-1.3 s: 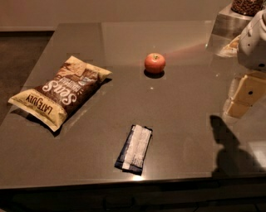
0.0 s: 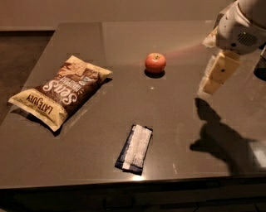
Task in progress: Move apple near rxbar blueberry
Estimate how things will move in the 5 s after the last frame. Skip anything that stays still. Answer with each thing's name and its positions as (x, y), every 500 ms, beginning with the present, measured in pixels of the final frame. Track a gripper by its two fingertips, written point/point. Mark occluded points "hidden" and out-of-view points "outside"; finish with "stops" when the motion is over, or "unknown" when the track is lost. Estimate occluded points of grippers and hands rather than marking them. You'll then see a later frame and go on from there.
red apple: (155, 63) (155, 63) (155, 63) (155, 63) (155, 64) (154, 64) (153, 65) (154, 65) (157, 66) (158, 82) (161, 96)
robot gripper: (203, 96)/(203, 44) (184, 85)/(192, 42) (167, 78)/(181, 43) (159, 77)/(173, 47) (154, 75)/(167, 51) (150, 73)/(162, 55) (146, 72)/(156, 59) (148, 72)/(157, 59) (151, 75)/(160, 60) (154, 93)/(159, 74) (159, 108)/(160, 86)

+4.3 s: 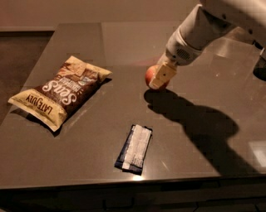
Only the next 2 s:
red apple: (157, 77) (160, 91) (161, 101) (160, 108) (159, 112)
robot gripper: (153, 87)/(159, 70) (157, 103)/(159, 82) (159, 114)/(159, 91) (159, 121)/(157, 97) (158, 125)/(156, 100)

